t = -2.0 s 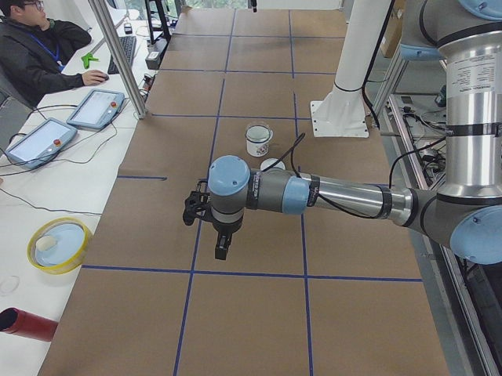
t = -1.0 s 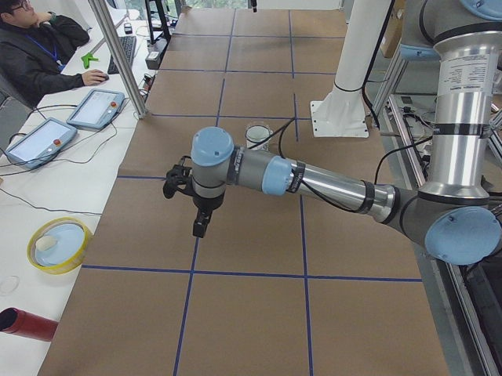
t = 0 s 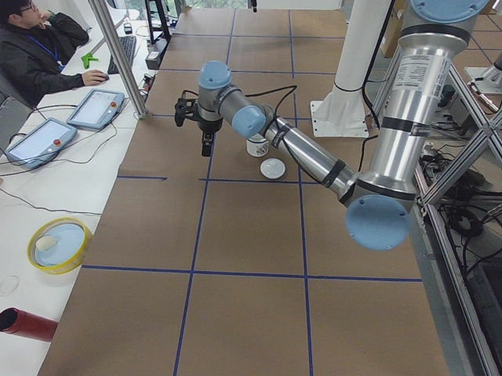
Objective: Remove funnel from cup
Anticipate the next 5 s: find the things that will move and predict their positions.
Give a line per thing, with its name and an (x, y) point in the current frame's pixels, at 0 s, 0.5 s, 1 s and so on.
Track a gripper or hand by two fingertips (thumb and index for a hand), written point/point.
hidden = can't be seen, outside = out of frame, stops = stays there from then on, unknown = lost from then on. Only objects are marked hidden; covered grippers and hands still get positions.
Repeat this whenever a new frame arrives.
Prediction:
clear glass funnel: hidden hidden hidden (258, 133) (258, 133) (258, 133) (248, 124) (236, 112) (221, 106) (199, 127) (177, 149)
robot's left gripper: (205, 158)/(208, 136) (235, 125)/(231, 108) (255, 126)/(250, 113) (258, 128)/(254, 120) (257, 128)/(255, 122) (257, 127)/(255, 122) (257, 122)/(257, 121) (251, 98)/(250, 97) (211, 95)/(210, 94) (176, 123)/(175, 123) (169, 141)/(168, 140)

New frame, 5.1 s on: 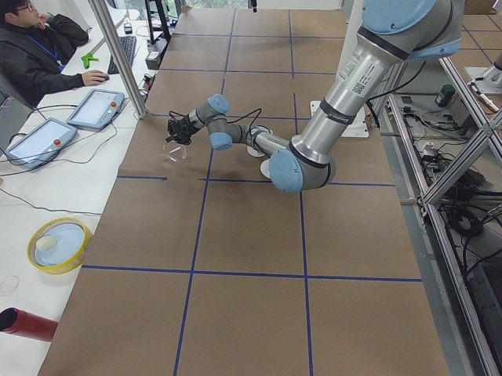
robot's left gripper: (169, 142)/(169, 141) (175, 139)/(169, 129) (194, 127)/(189, 108) (227, 135)/(229, 117) (266, 155)/(266, 138) (277, 165)/(275, 150) (275, 167)/(274, 153) (274, 168)/(274, 157) stops

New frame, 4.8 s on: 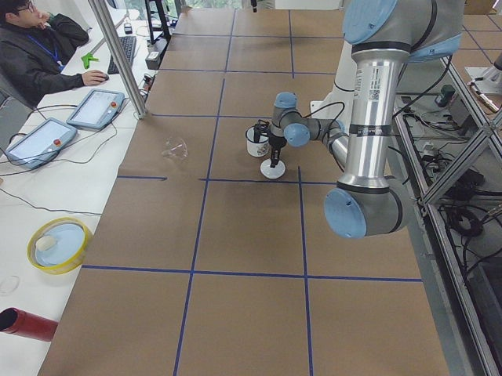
white round lid: (272, 168) (267, 155) (262, 142) (260, 137) (258, 133) (258, 130) (261, 131) (262, 131) (260, 130) stops
hand on the left: (100, 72)/(108, 75) (100, 72)/(108, 75) (100, 72)/(108, 75) (95, 62)/(102, 66) (89, 53)/(96, 56) (85, 46)/(92, 49) outside outside outside outside outside
robot's left gripper: (273, 167)/(273, 161) (269, 159)/(269, 153) (262, 141)/(263, 135) (255, 126)/(256, 120) (255, 128)/(255, 123) (259, 128)/(259, 123) (262, 130)/(261, 125) (262, 130)/(262, 125) (259, 129)/(259, 124) (256, 129)/(256, 124) (254, 130)/(254, 125)

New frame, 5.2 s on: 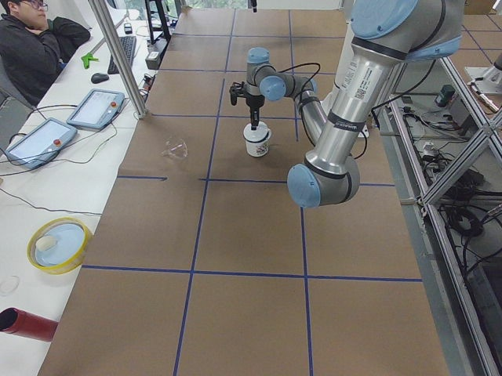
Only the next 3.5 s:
robot's left gripper: (254, 130)/(254, 125) (255, 133)/(254, 121) (239, 134)/(241, 119) (223, 175)/(229, 156) (229, 230)/(233, 207) (235, 253)/(241, 227) (239, 261)/(245, 234) (241, 266)/(244, 237)

